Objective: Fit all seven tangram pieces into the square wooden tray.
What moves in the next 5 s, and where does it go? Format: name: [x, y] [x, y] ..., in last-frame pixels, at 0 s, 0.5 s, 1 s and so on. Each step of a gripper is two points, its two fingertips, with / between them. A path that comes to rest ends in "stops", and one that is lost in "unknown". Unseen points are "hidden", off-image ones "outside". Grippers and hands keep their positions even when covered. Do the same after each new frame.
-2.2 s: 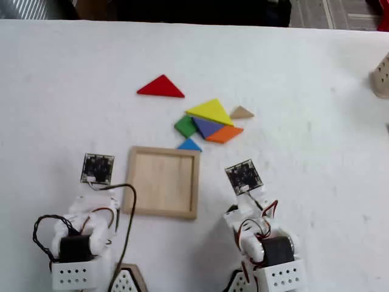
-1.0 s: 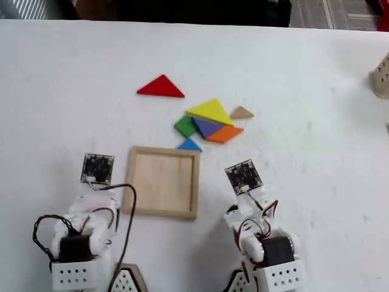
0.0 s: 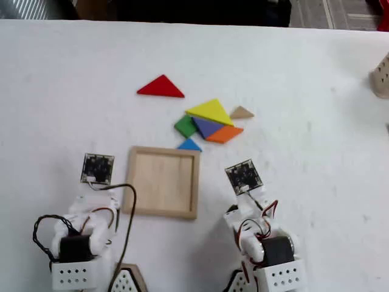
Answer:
left gripper: [101, 195]/[107, 195] [95, 192]/[101, 192] [88, 189]/[95, 189] [83, 181]/[100, 179] [77, 172]/[107, 167] [82, 168]/[118, 163] [93, 168]/[129, 165] [91, 164]/[127, 158] [84, 163]/[120, 156] [80, 162]/[115, 155] [78, 162]/[113, 155]
right gripper: [229, 209]/[247, 201] [235, 207]/[254, 200] [242, 205]/[261, 199] [246, 205]/[265, 198] [250, 204]/[268, 198] [251, 203]/[270, 198] [251, 199]/[270, 195] [249, 192]/[269, 188] [241, 186]/[261, 181] [230, 168]/[251, 162] [213, 131]/[235, 126]

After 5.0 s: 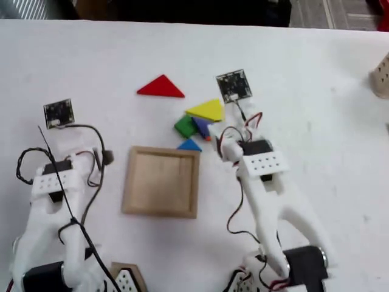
large red triangle: [162, 88] [162, 88] [162, 88] [162, 88] [169, 95] [176, 103] [181, 107] stops
left gripper: [78, 162]/[113, 155] [81, 161]/[101, 156] [96, 124]/[124, 117] [126, 96]/[146, 94] [139, 102]/[155, 101] [152, 108]/[164, 108] [156, 113]/[166, 114] [149, 119]/[159, 120] [142, 124]/[152, 125] [132, 134]/[142, 136] [112, 149]/[124, 150]
right gripper: [213, 131]/[235, 126] [199, 127]/[218, 118] [226, 141]/[244, 135] [230, 153]/[249, 144] [230, 155]/[249, 146] [230, 157]/[249, 148] [230, 158]/[249, 149] [229, 156]/[249, 148] [229, 155]/[248, 146] [226, 156]/[245, 146] [224, 157]/[242, 148]

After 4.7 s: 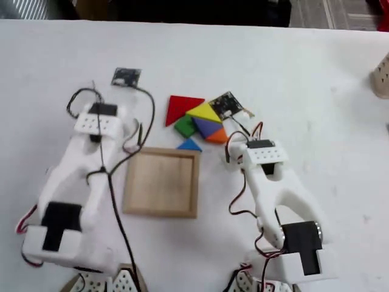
purple triangle: [207, 127] [207, 127] [207, 127] hidden hidden hidden [185, 136] [182, 134] hidden [172, 132] hidden
small blue triangle: [190, 146] [190, 146] [190, 146] [190, 146] [187, 147] [181, 147] [173, 146] [171, 146] [170, 146] [165, 145] [161, 145]
left gripper: [126, 139]/[137, 141] [102, 156]/[114, 156] [101, 156]/[122, 156] stops
right gripper: [224, 157]/[243, 147] [223, 158]/[241, 148] [209, 141]/[228, 131] [200, 136]/[217, 125] [194, 143]/[210, 128] [191, 151]/[206, 132] [188, 151]/[205, 132] [189, 153]/[199, 130] [179, 152]/[188, 127] [174, 148]/[184, 127] [170, 145]/[181, 126]

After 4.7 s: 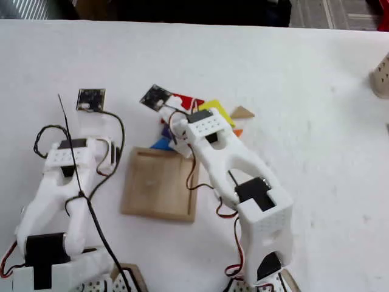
purple triangle: [172, 132] hidden hidden hidden hidden hidden hidden hidden [145, 197] stops
small blue triangle: [162, 145] [160, 145] [158, 145] [156, 145] [155, 145] [154, 145] [153, 145] hidden [153, 145] hidden hidden
left gripper: [100, 154]/[120, 155] [100, 154]/[120, 155] [100, 154]/[120, 155] [100, 154]/[120, 155] [100, 154]/[120, 155] [100, 154]/[120, 155] [99, 154]/[119, 154] [98, 154]/[117, 154] [97, 154]/[117, 154] [98, 156]/[117, 157] [101, 168]/[119, 170]
right gripper: [173, 146]/[184, 127] [168, 145]/[179, 126] [162, 144]/[173, 124] [156, 142]/[168, 123] [156, 137]/[167, 122] [160, 133]/[171, 120] [163, 151]/[173, 140] [158, 196]/[168, 185] [149, 203]/[157, 190] [174, 201]/[183, 184] [206, 200]/[219, 186]

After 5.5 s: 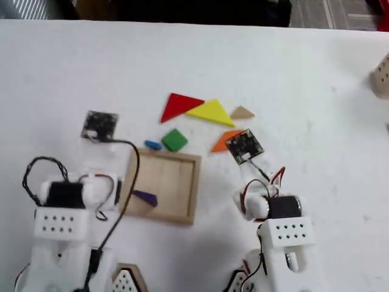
purple triangle: [146, 198] hidden hidden hidden hidden hidden hidden hidden [136, 202] stops
left gripper: [104, 180]/[121, 184] [149, 195]/[163, 206] [155, 187]/[171, 198] [148, 181]/[169, 185] [144, 178]/[171, 175] [154, 187]/[174, 191] [162, 197]/[178, 208] [146, 195]/[162, 203] [142, 183]/[160, 191] [126, 169]/[146, 176] [122, 170]/[142, 177]

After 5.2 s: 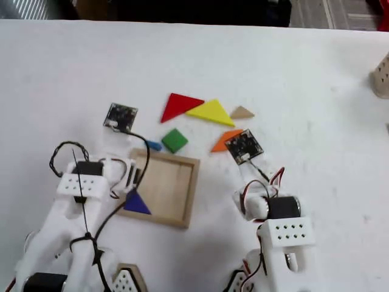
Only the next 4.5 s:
purple triangle: [136, 202] [136, 202] [135, 203] [148, 206] [162, 208] stops
square wooden tray: [159, 187] [159, 187] [159, 188] [170, 190] [182, 191] stops
left gripper: [120, 171]/[140, 178] [116, 168]/[141, 174] [125, 170]/[143, 174] [138, 173]/[154, 176] [150, 177]/[169, 182] [141, 175]/[176, 186] [110, 167]/[154, 166] [84, 166]/[125, 156] [79, 164]/[111, 156] [81, 161]/[107, 158]
right gripper: [238, 200]/[254, 188] [238, 200]/[254, 188] [238, 200]/[255, 188] [238, 200]/[255, 188] [238, 200]/[255, 188] [242, 199]/[259, 188] [250, 184]/[269, 176] [242, 156]/[265, 149] [223, 140]/[246, 134] [217, 136]/[239, 131]

